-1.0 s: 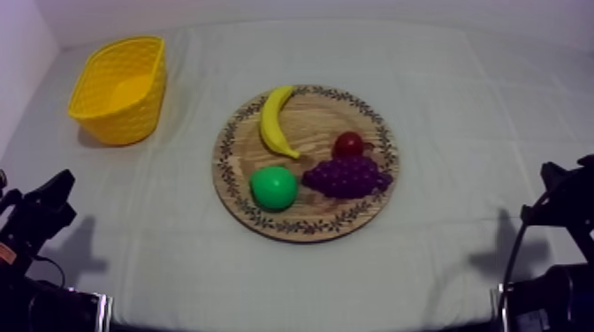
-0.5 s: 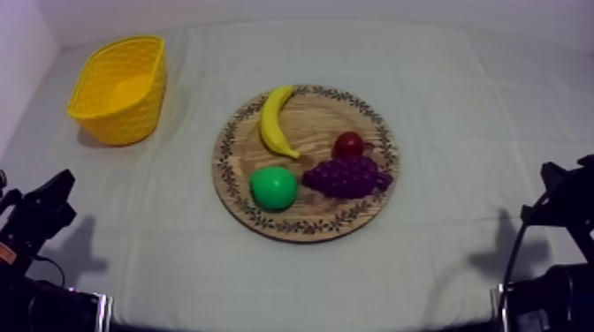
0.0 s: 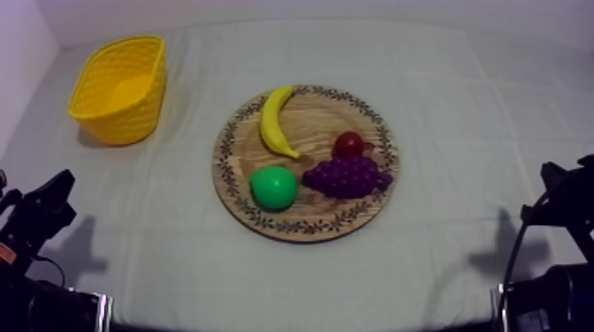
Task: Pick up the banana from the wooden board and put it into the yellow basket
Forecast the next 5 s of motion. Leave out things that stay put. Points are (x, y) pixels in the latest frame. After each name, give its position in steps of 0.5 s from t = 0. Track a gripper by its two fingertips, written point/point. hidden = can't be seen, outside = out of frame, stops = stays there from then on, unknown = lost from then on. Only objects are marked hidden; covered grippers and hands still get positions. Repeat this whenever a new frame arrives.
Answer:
robot's left gripper: (72, 176)/(72, 176) (72, 176)/(72, 176) (63, 157)/(63, 157) (40, 91)/(40, 91) (79, 21)/(79, 21) (158, 19)/(158, 19) (212, 63)/(216, 62) (214, 82)/(245, 74) (206, 97)/(265, 83) (219, 115)/(278, 102) (235, 128)/(290, 121)

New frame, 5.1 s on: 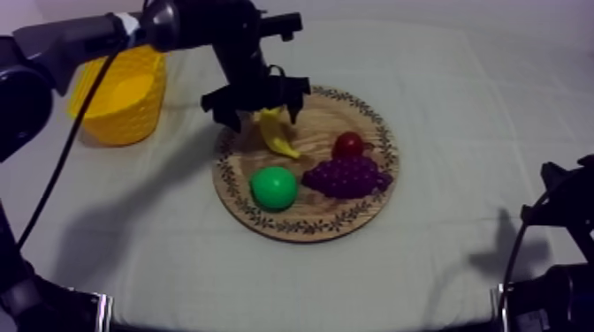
yellow banana: (275, 123) (275, 124) (275, 124) (261, 108) (204, 60) (141, 72) (106, 85) (113, 99) (115, 105) stops
robot's left gripper: (238, 129)/(293, 124) (244, 128)/(293, 127) (262, 126)/(288, 127) (256, 117)/(279, 117) (186, 59)/(210, 55) (99, 73)/(121, 64) (100, 91)/(120, 82) (110, 100)/(132, 90) (114, 84)/(126, 79) (91, 59)/(92, 58) (54, 108)/(54, 108)

